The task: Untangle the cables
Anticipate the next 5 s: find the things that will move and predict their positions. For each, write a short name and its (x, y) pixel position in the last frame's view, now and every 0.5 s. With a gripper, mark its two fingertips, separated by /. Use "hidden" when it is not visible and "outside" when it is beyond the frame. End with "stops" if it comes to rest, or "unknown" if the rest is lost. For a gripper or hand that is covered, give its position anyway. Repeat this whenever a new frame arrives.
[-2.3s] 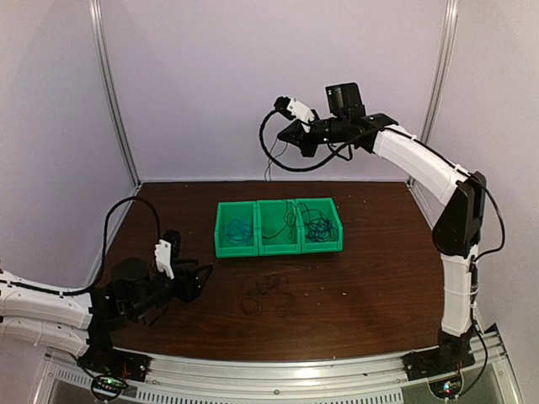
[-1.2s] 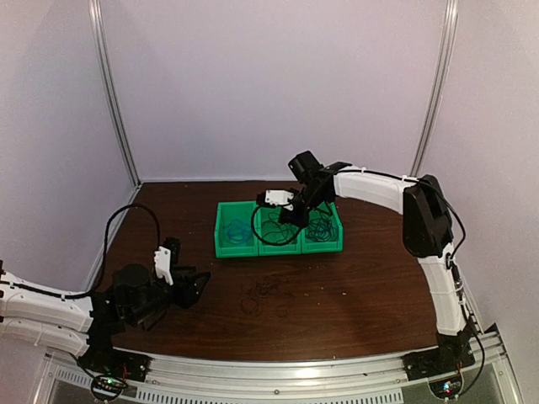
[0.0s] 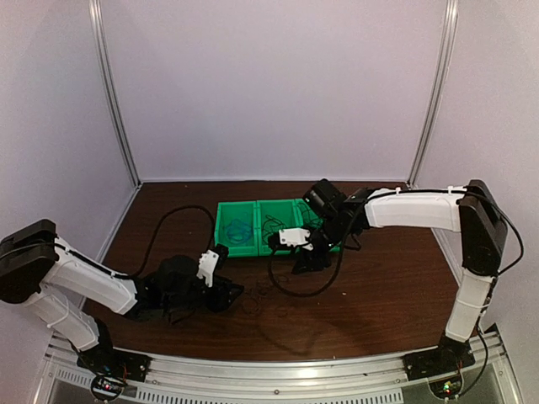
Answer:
thin black cable: (271, 290) (271, 290) (271, 290) (271, 277) (270, 252) (277, 262) (278, 241) (279, 229) (275, 229) (297, 193) (331, 149)
left gripper: (243, 289)/(232, 283) (242, 287)/(235, 283) (240, 287)/(237, 284) (251, 284)/(246, 280) (271, 279)/(266, 272) (259, 268)/(246, 255) (281, 277)/(271, 263) (284, 282)/(276, 271) (274, 280)/(270, 276) (259, 285)/(257, 283) (243, 290)/(241, 288)
right gripper: (292, 273)/(302, 271) (280, 279)/(287, 279) (273, 281)/(277, 282) (268, 262)/(270, 264) (262, 227)/(264, 230) (276, 238)/(278, 240) (276, 214)/(278, 217) (277, 196)/(278, 199) (277, 193)/(279, 195) (319, 140)/(321, 143) (383, 71)/(384, 74)

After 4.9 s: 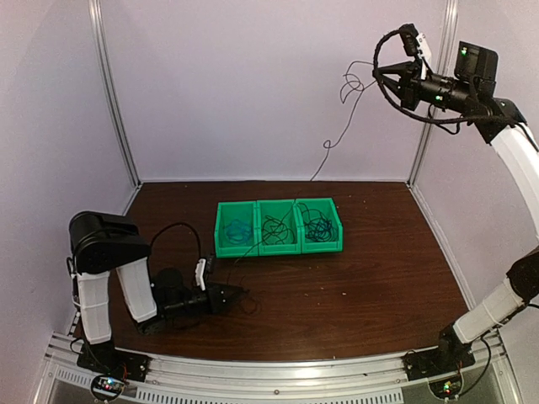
thin black cable: (328, 147) (335, 163) (299, 187) (273, 212) (270, 225) (271, 220) (273, 218) (275, 218) (276, 219) (279, 216) (279, 217)
left gripper: (244, 291)/(243, 289) (244, 264)/(242, 262) (265, 197)/(263, 195) (266, 191)/(264, 188) (276, 198)/(274, 195) (289, 175)/(287, 173) (298, 172)/(296, 170) (304, 174)/(302, 171) (305, 176)/(303, 173) (312, 168)/(310, 166) (306, 173)/(305, 170)
right gripper: (374, 72)/(375, 75) (395, 87)/(395, 90) (316, 147)/(317, 150) (282, 187)/(283, 190) (277, 206)/(279, 208) (307, 193)/(313, 198) (344, 201)/(350, 210) (371, 209)/(378, 220) stops

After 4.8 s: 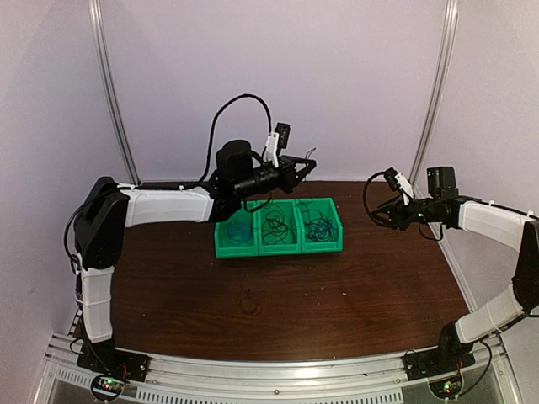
thin black cable: (281, 214) (277, 220) (276, 227) stops
left gripper: (316, 164)/(314, 162) (296, 182)/(294, 180) (287, 201)/(285, 200) (283, 215)/(281, 212) (272, 218)/(268, 213) (259, 219)/(254, 212) (255, 226)/(249, 219) (259, 225)/(254, 219) (259, 219)/(257, 217) (260, 213)/(258, 212) (267, 208)/(265, 206)
right gripper: (373, 210)/(379, 221) (373, 210)/(379, 221) (373, 210)/(379, 221) (364, 204)/(370, 215) (348, 202)/(355, 213) (333, 205)/(341, 215) (333, 219)/(340, 227) (333, 220)/(340, 228) stops

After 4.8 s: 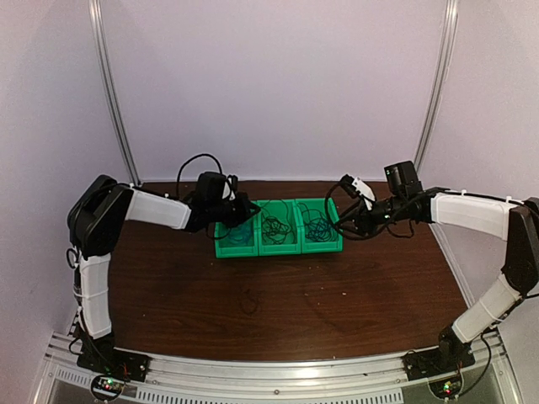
thin dark brown cable: (249, 301) (249, 301) (249, 301) (249, 301) (249, 301) (249, 301) (246, 287) (240, 263) (242, 229) (244, 230) (249, 231)
left gripper: (260, 210)/(259, 207) (278, 208)/(276, 206) (281, 219)/(278, 216) (268, 219)/(263, 211) (230, 255)/(226, 246) (211, 265)/(205, 259) (214, 268)/(208, 262) (225, 270)/(218, 266) (247, 261)/(240, 250) (254, 241)/(250, 232) (254, 247)/(253, 244)
right gripper: (334, 223)/(341, 231) (335, 223)/(341, 231) (335, 223)/(341, 231) (326, 229)/(332, 237) (273, 263)/(280, 266) (245, 281)/(253, 284) (239, 267)/(243, 269) (238, 239)/(240, 241) (241, 202)/(243, 204) (244, 201)/(246, 204) (259, 182)/(261, 184)

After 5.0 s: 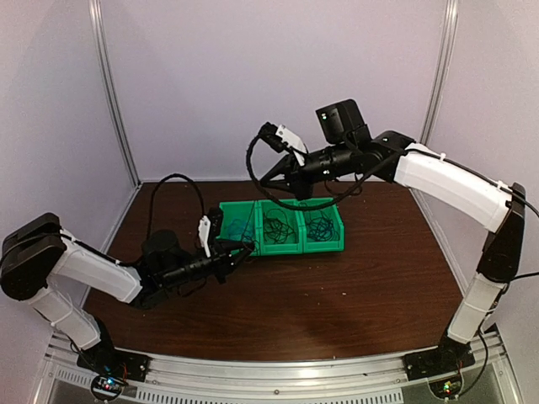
thin dark brown cable: (249, 231) (272, 209) (274, 232) (299, 305) (310, 312) (320, 313) (320, 312) (319, 311) (314, 307) (328, 261) (325, 232)
left gripper: (254, 247)/(253, 244) (250, 274)/(247, 268) (252, 255)/(246, 247) (250, 262)/(242, 254) (277, 289)/(271, 283) (301, 313)/(298, 309) (307, 318)/(304, 315) (310, 310)/(307, 308) (305, 304)/(303, 302) (272, 300)/(269, 297) (239, 297)/(237, 295)
right gripper: (259, 182)/(261, 184) (288, 140)/(289, 143) (290, 171)/(291, 173) (299, 246)/(300, 248) (319, 261)/(320, 263) (336, 269)/(338, 272) (336, 267)/(338, 269) (337, 264)/(339, 267) (344, 254)/(346, 257) (398, 188)/(399, 191) (417, 155)/(418, 157)

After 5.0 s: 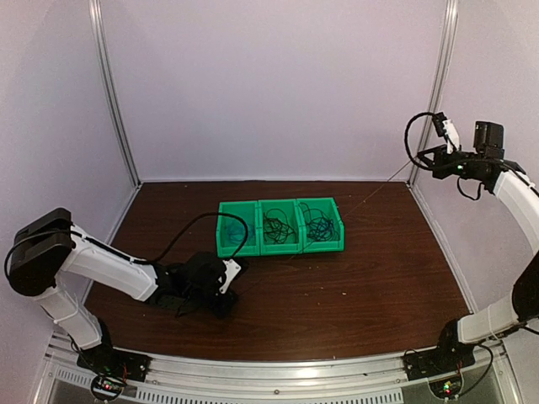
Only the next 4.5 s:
thin dark brown cable: (324, 231) (303, 229) (277, 187) (273, 208) (273, 223) (279, 226) stops
left gripper: (237, 297)/(234, 295) (255, 226)/(253, 224) (260, 158)/(258, 156) (253, 183)/(251, 181) (254, 207)/(252, 204) (271, 218)/(270, 215) (273, 217)/(271, 215) (274, 209)/(272, 202) (258, 183)/(256, 174) (219, 163)/(216, 153)
right gripper: (417, 154)/(418, 157) (349, 164)/(350, 167) (296, 167)/(298, 169) (273, 189)/(275, 191) (268, 203)/(269, 206) (285, 201)/(287, 204) (281, 205)/(283, 208) (299, 195)/(306, 203) (347, 171)/(357, 185) (391, 154)/(401, 174)

